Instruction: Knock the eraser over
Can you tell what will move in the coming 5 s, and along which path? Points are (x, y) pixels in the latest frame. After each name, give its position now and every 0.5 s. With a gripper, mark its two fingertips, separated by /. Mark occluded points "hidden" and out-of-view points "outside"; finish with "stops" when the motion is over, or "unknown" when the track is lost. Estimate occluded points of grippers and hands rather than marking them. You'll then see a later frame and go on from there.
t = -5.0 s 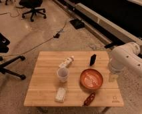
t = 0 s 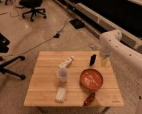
robot's right gripper: (101, 65)/(98, 55) (100, 64)/(97, 54) (100, 63)/(96, 54) (99, 63)/(96, 53) (99, 62)/(96, 53) (100, 64)/(96, 56) (99, 66)/(94, 58) (95, 67)/(89, 59) (91, 67)/(85, 59) (89, 67)/(82, 59) (89, 66)/(82, 59)

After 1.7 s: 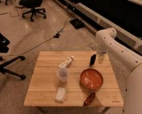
robot's right gripper: (99, 62)/(95, 53) (100, 63)/(96, 54) (100, 65)/(95, 57) (98, 67)/(92, 58) (94, 67)/(87, 59) (90, 67)/(83, 59) (89, 67)/(82, 59) (89, 66)/(82, 58) (89, 66)/(82, 58) (90, 65)/(84, 57) (94, 64)/(88, 55)

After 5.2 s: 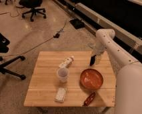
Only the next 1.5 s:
robot's right gripper: (95, 64)/(90, 55) (98, 64)/(93, 56) (98, 64)/(93, 56) (101, 65)/(96, 57)

